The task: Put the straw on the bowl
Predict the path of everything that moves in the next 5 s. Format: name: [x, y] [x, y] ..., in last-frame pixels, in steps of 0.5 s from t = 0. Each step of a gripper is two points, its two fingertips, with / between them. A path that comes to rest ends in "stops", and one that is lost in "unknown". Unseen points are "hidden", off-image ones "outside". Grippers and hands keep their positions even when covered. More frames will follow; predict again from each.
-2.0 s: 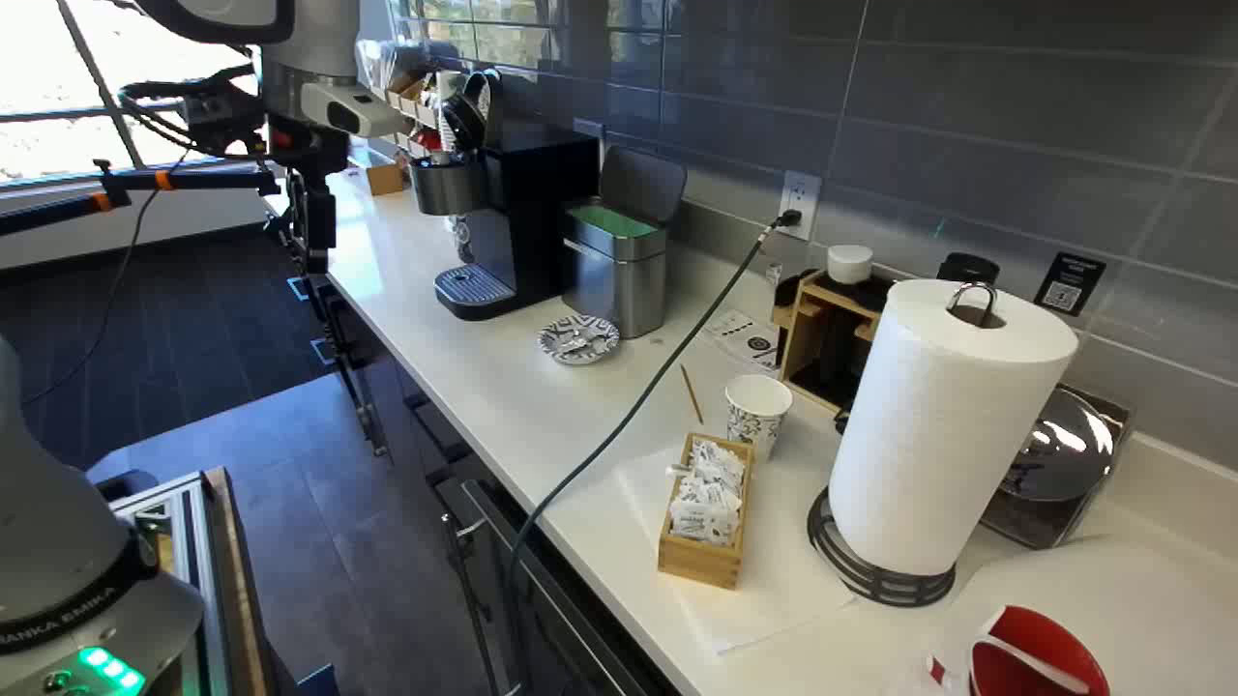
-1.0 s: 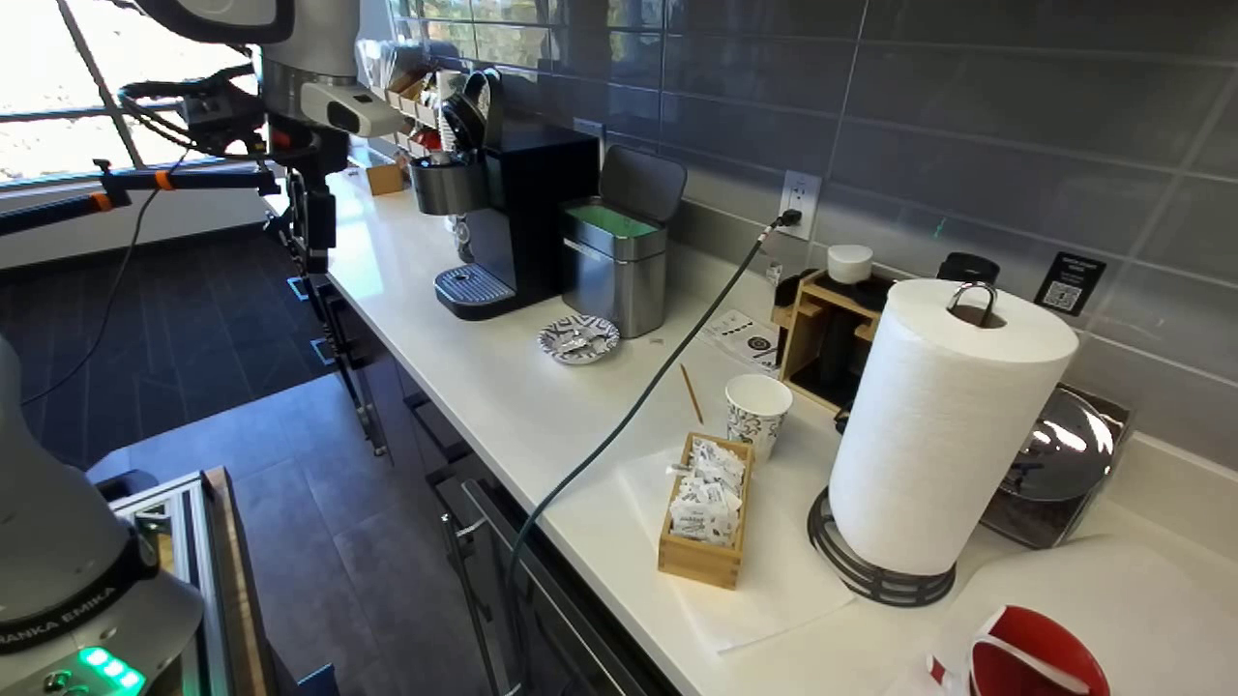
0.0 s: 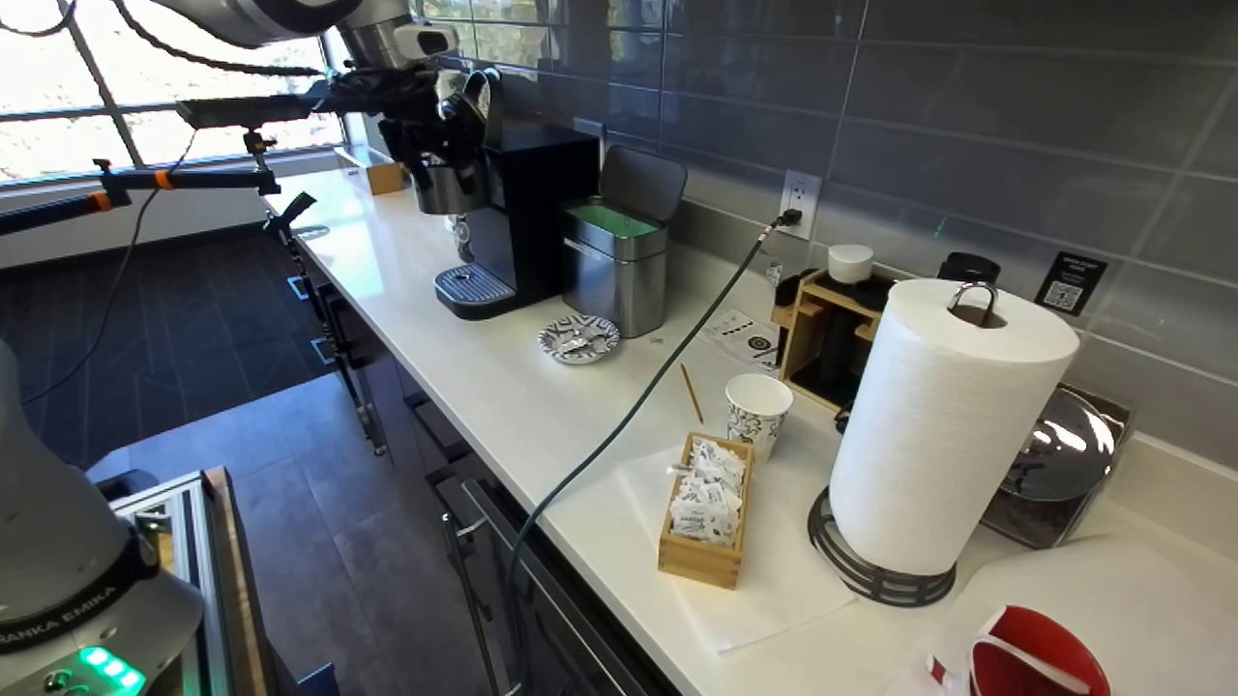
gripper: [473, 192]/[432, 190] [514, 172]/[471, 178] [535, 182]/[490, 189] [604, 206]/[551, 222] [649, 245]/[591, 257] [653, 257]/[595, 268] [656, 346]/[598, 349] [643, 348]/[583, 342] [616, 349]/[559, 336] [616, 350]/[559, 337] [630, 335]/[577, 327]

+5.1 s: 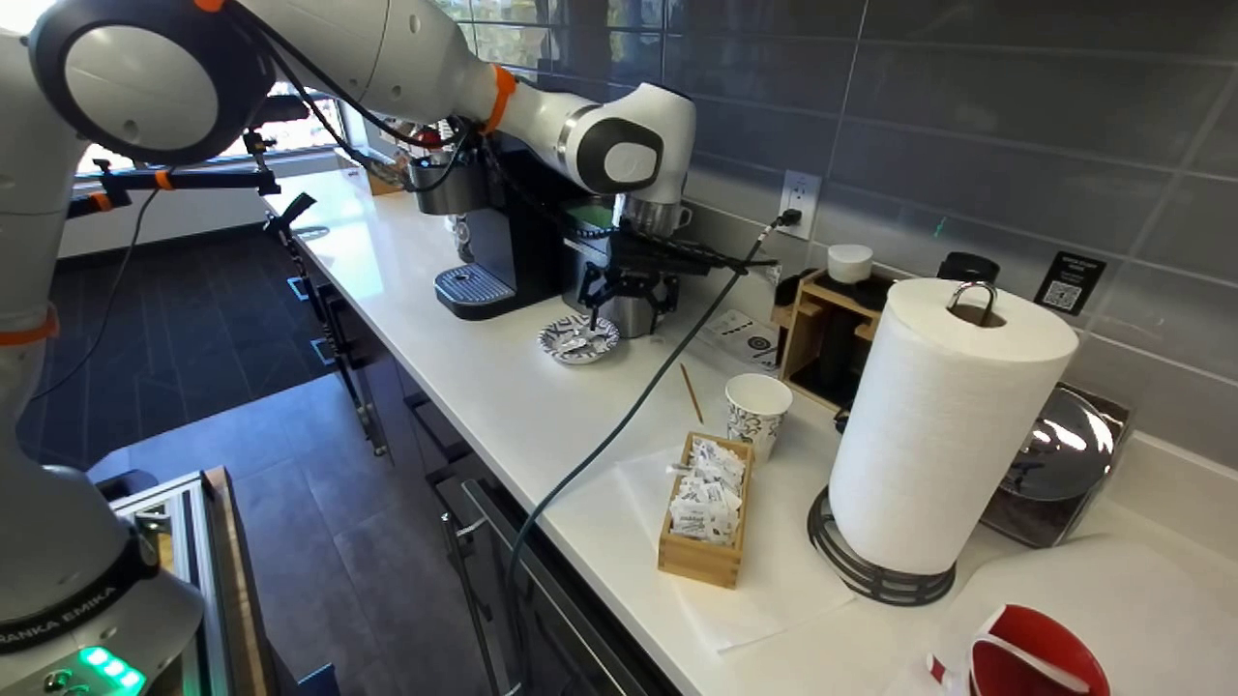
thin brown straw: [691, 394] [691, 394] [691, 394] [691, 394] [691, 394] [691, 394] [691, 394] [691, 394] [687, 393] [681, 374] [668, 341]
gripper: [647, 334]/[594, 331] [673, 344]/[624, 357] [681, 372]/[631, 384] [669, 382]/[617, 381] [671, 368]/[622, 367] [687, 363]/[639, 366] [700, 377]/[653, 381] [701, 383]/[665, 385] [691, 385]/[683, 385] [678, 369]/[676, 369] [676, 326]/[674, 326]

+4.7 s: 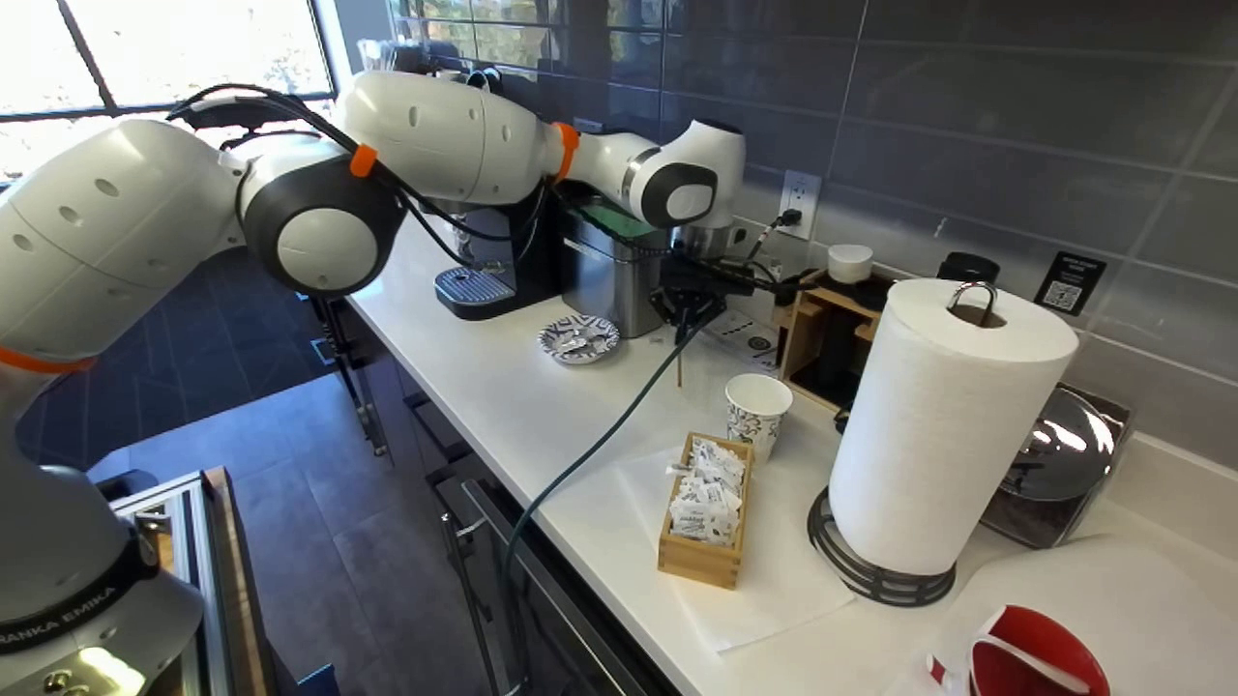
thin brown straw: [679, 356] [657, 330] [617, 315] [584, 313] [551, 311] [550, 313] [548, 315] [558, 324] stops
gripper: [681, 346]/[679, 346] [662, 316]/[660, 315] [619, 302]/[617, 302] [565, 290]/[563, 290] [545, 291]/[543, 291] [544, 295]/[543, 295] [534, 300]/[532, 301] [546, 314]/[544, 315] [558, 315]/[556, 316] [540, 318]/[539, 319] [549, 312]/[547, 313]

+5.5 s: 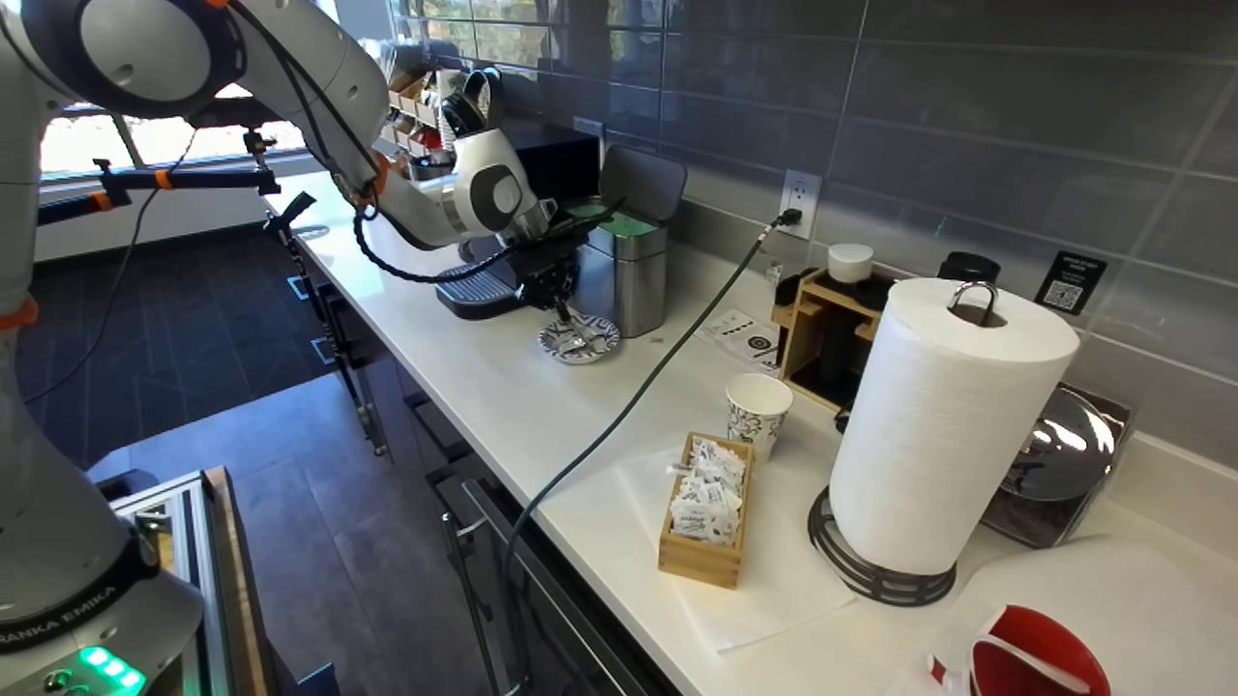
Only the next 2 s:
gripper: [567, 319]/[565, 320] [589, 311]/[568, 323] [707, 272]/[657, 296] [686, 253]/[632, 264] [594, 235]/[537, 233]

